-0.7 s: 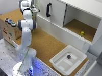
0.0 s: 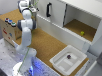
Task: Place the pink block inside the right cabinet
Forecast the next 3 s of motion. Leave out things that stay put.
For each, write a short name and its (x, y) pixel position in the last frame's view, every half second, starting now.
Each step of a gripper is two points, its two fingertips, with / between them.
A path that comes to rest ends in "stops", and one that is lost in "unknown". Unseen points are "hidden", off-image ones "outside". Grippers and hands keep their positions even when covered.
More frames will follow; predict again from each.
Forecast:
pink block: hidden (32, 18) (36, 20) (45, 26) (57, 30) (65, 30) (71, 29)
gripper: (30, 15)/(28, 16) (33, 15)/(31, 15) (38, 18)/(36, 18) (46, 24)/(45, 24) (59, 28)/(57, 28) (67, 29)/(65, 28) (73, 28)/(72, 27)

